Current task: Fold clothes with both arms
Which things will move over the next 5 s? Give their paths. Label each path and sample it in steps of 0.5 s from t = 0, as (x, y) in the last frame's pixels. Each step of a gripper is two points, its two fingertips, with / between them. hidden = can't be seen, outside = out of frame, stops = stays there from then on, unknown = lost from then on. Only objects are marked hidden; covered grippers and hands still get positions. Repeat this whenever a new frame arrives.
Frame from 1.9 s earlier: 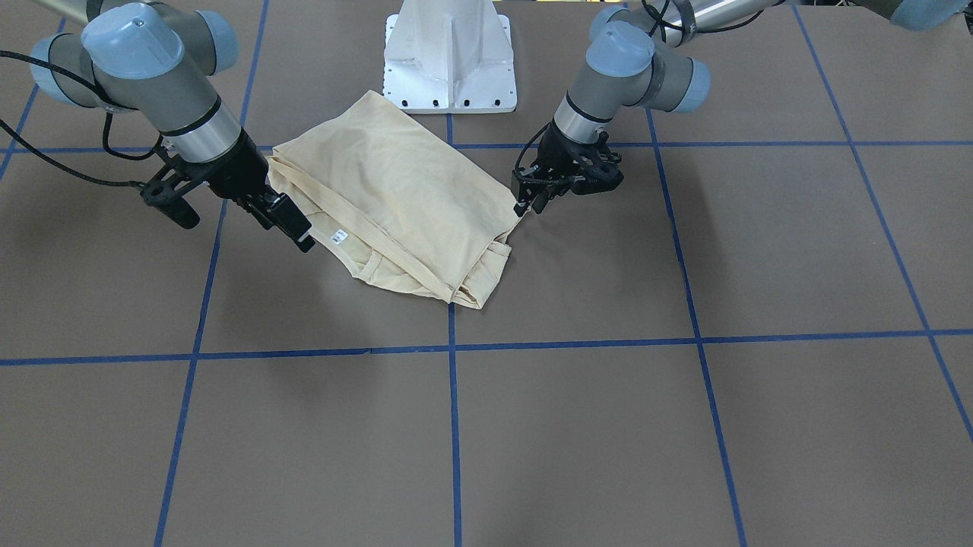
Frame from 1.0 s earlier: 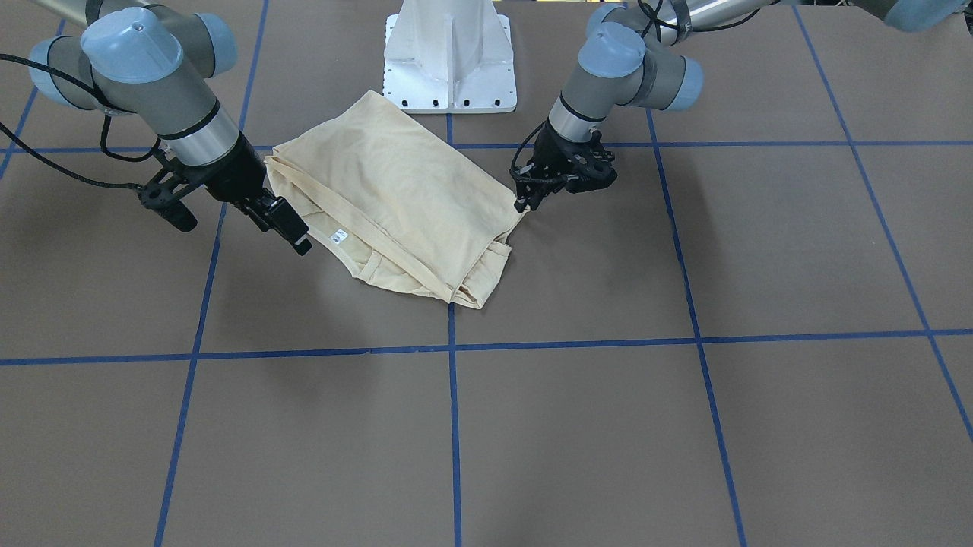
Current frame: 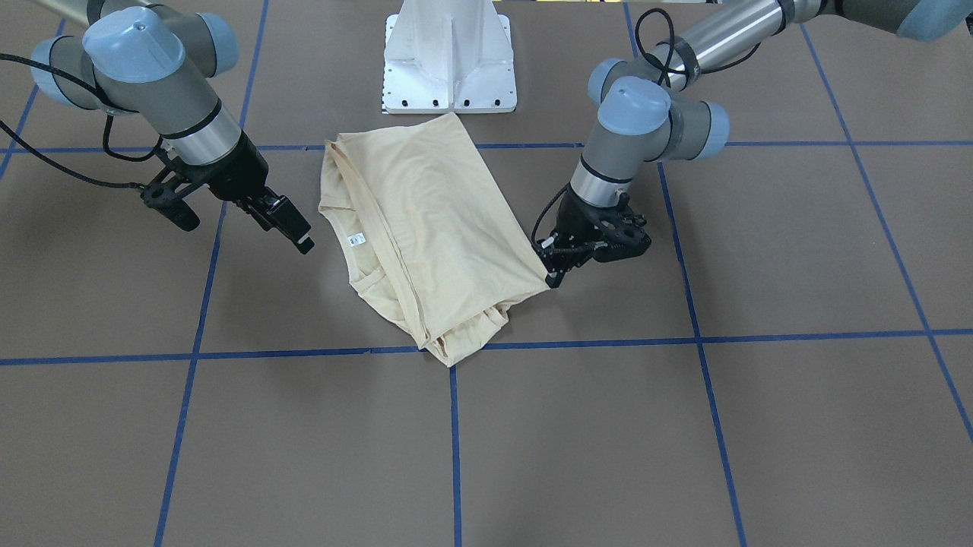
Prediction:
cream T-shirt: (427, 239) (467, 276) stops
robot's left gripper: (549, 280)/(548, 280) (571, 372)/(569, 373) (574, 376)/(558, 380) (578, 371)/(562, 374) (581, 368)/(565, 371) (580, 367)/(565, 370) (582, 365)/(567, 368) (583, 363)/(568, 366) (575, 316)/(561, 318) (558, 217)/(547, 220) (545, 176)/(534, 182)
robot's right gripper: (308, 251)/(273, 230) (326, 241)/(290, 221) (381, 214)/(348, 195) (427, 180)/(401, 160) (430, 173)/(406, 153) (427, 178)/(404, 159) (424, 178)/(409, 164) (419, 170)/(418, 168) (418, 168)/(416, 167) stops

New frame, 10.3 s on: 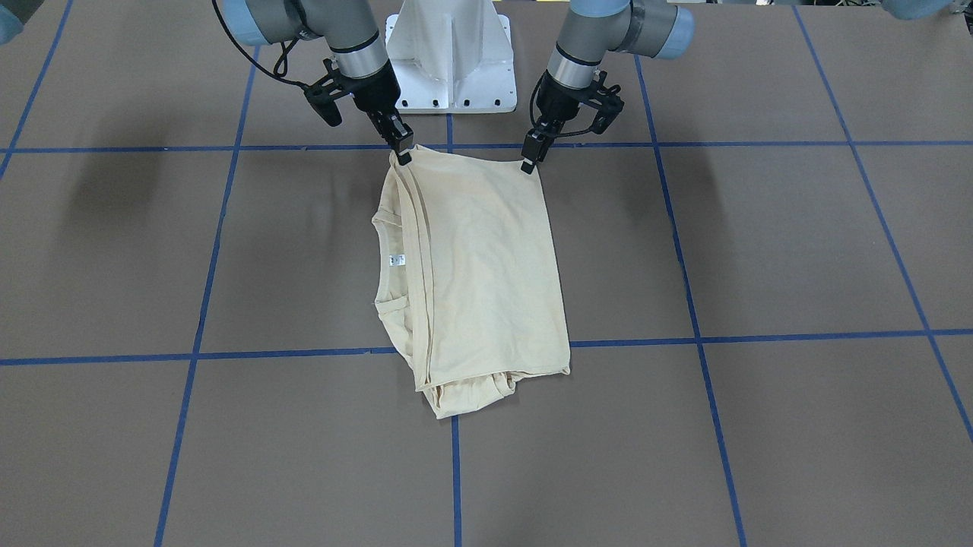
cream T-shirt: (470, 278) (470, 278) (470, 278) (468, 272) (463, 256) (461, 254) (467, 284) (470, 305) (473, 322) (476, 339) (474, 343)
robot's left gripper: (536, 162)/(525, 173) (531, 164)/(523, 172) (528, 165)/(525, 168) (521, 153)/(520, 153) (506, 116)/(506, 117) (525, 152)/(524, 152) (546, 252)/(546, 253) (561, 311)/(561, 312) (571, 334)/(571, 335) (564, 353)/(563, 354) (571, 363)/(570, 363)
robot's right gripper: (406, 165)/(405, 163) (406, 164)/(405, 163) (406, 164)/(405, 163) (402, 160)/(401, 159) (387, 133)/(385, 131) (382, 182)/(381, 181) (397, 271)/(395, 269) (403, 334)/(401, 332) (399, 354)/(397, 352) (397, 367)/(394, 365) (399, 382)/(396, 379)

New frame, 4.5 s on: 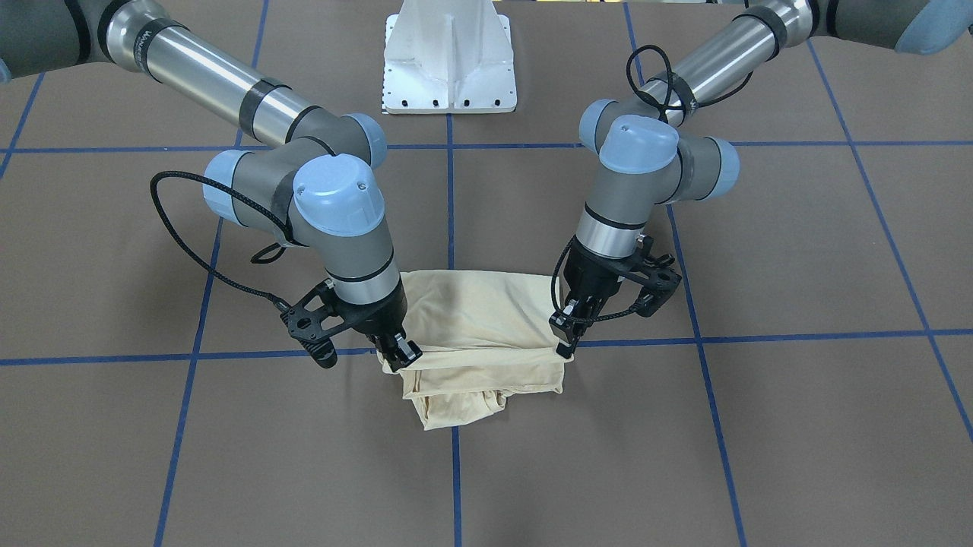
robot's left gripper: (564, 354)/(563, 354) (572, 364)/(571, 364) (594, 380)/(589, 385) (606, 374)/(598, 379) (686, 325)/(673, 324) (860, 312)/(842, 307) outside outside outside outside outside
robot's right gripper: (397, 368)/(394, 365) (399, 384)/(396, 381) (411, 428)/(383, 394) (382, 426)/(341, 385) (224, 386)/(174, 360) (77, 334)/(11, 328) outside outside outside outside outside

